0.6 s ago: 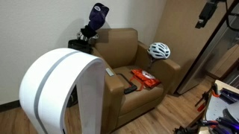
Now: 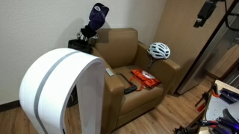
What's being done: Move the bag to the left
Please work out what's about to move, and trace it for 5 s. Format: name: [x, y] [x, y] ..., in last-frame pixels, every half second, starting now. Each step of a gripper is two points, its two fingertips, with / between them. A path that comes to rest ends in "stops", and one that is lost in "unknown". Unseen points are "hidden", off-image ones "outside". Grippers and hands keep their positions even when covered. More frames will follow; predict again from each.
gripper: [200, 26]/[196, 27] [176, 25]/[170, 25] [160, 41]/[153, 42] [158, 49]/[151, 51] [158, 56]/[150, 57] [154, 67]/[148, 69] [152, 68]/[145, 70] [147, 72]/[141, 74] [145, 75]/[139, 77] [144, 77]/[138, 80] [142, 77]/[140, 79]

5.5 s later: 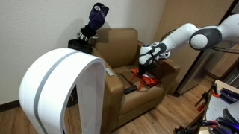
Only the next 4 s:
red tote bag: [145, 78] [142, 76] [137, 77] [133, 79] [129, 82] [130, 86] stops
gripper: [141, 77]/[141, 78] [139, 75]/[138, 75] [134, 69]/[133, 69] [129, 74]/[129, 74] [126, 78]/[125, 78] [126, 82]/[123, 83] [127, 76]/[122, 78] [138, 70]/[132, 72] [147, 69]/[141, 71]

